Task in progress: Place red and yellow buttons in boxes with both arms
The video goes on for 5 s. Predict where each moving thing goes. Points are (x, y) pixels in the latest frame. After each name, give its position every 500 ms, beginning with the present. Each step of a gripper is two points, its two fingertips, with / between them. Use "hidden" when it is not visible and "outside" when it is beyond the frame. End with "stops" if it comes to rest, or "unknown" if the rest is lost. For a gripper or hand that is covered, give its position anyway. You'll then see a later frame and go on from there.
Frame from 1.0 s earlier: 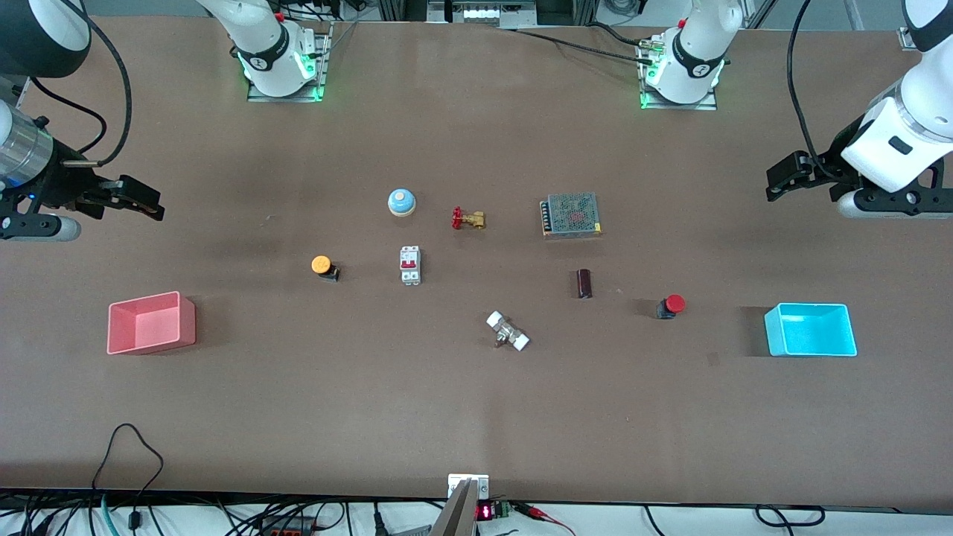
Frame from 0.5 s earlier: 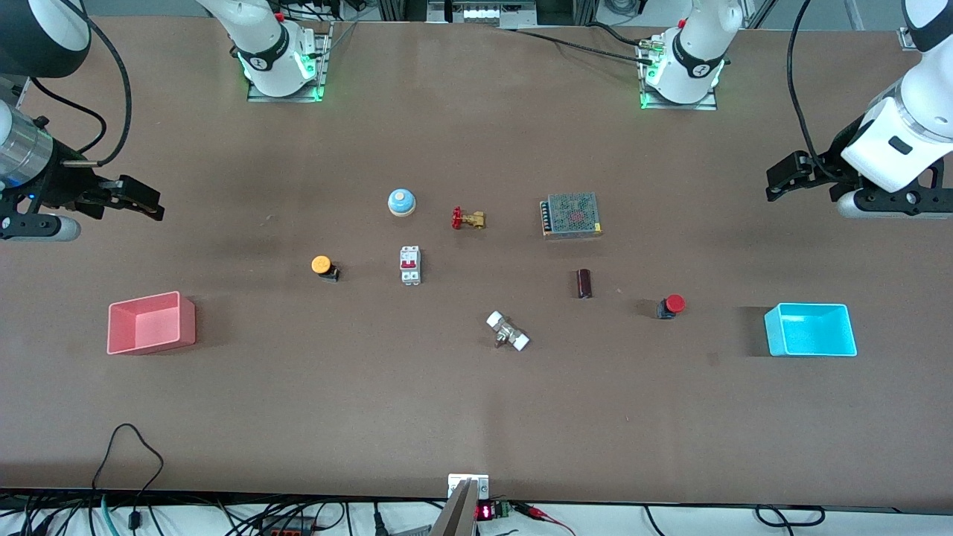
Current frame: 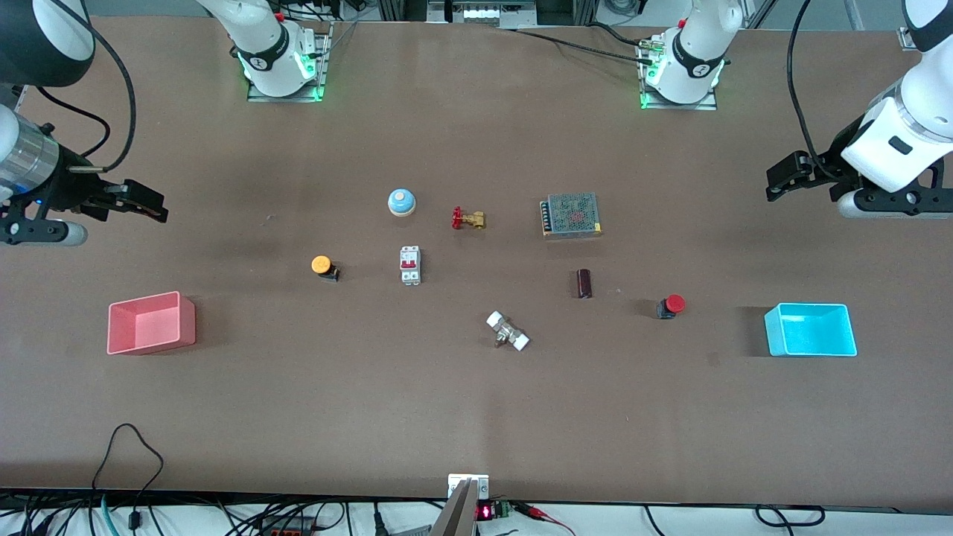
yellow push button: (325, 268) (325, 268) (325, 268) (325, 268) (325, 268) (325, 268) (325, 268) (325, 268) (324, 268) (321, 268) (257, 277)
red push button: (672, 307) (672, 307) (672, 307) (672, 307) (672, 307) (672, 307) hidden hidden hidden (815, 325) (810, 325)
robot's left gripper: (770, 196)/(829, 197) (763, 203)/(820, 203) (709, 252)/(760, 256) (674, 302)/(718, 306) (653, 308)/(692, 311) (652, 307)/(683, 311) (661, 312)/(676, 314) (699, 320)/(717, 321) (785, 324)/(805, 324) (812, 327)/(831, 328) (798, 326)/(814, 327)
robot's right gripper: (108, 216)/(163, 217) (141, 232)/(192, 232) (190, 272)/(237, 273) (259, 280)/(301, 284) (285, 278)/(324, 282) (292, 271)/(332, 273) (299, 274)/(337, 276) (306, 273)/(342, 273) (315, 272)/(339, 272) (320, 272)/(335, 272) (247, 284)/(265, 282)

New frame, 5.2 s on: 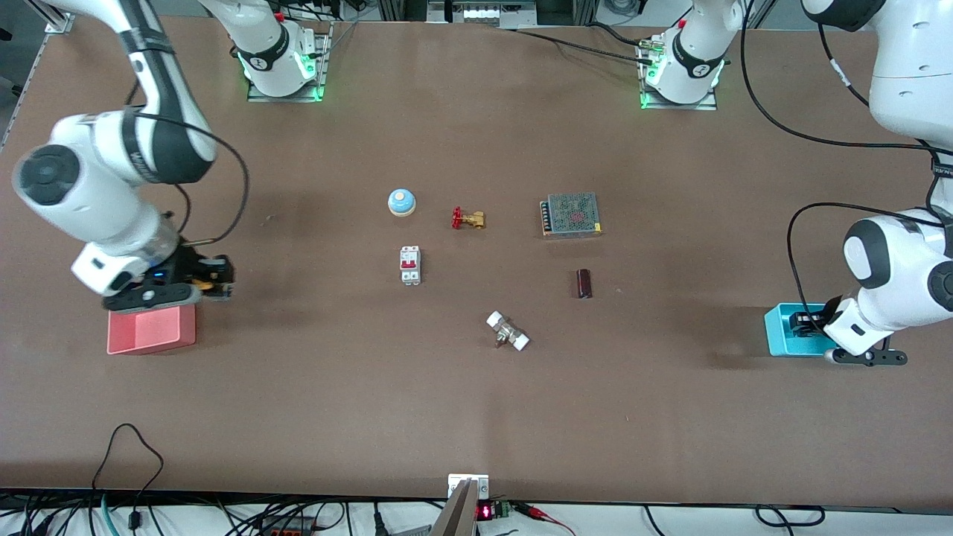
yellow push button: (210, 283) (187, 299) (164, 315) (141, 331) (149, 333) stops
robot's left gripper: (796, 328)/(812, 328) (788, 327)/(813, 328) (794, 331)/(837, 333) (794, 306)/(842, 308) (772, 254)/(830, 255) (760, 221)/(819, 225) (792, 202)/(852, 214) (801, 214)/(865, 227) (803, 216)/(866, 225) (808, 204)/(872, 210) (806, 196)/(870, 202)
robot's right gripper: (201, 292)/(220, 289) (120, 319)/(139, 313) (129, 336)/(146, 331) (138, 340)/(154, 335) (145, 341)/(164, 335) (142, 342)/(169, 333) (128, 341)/(167, 328) (98, 322)/(143, 305) (105, 227)/(163, 220) (114, 175)/(173, 173) (108, 174)/(168, 174)

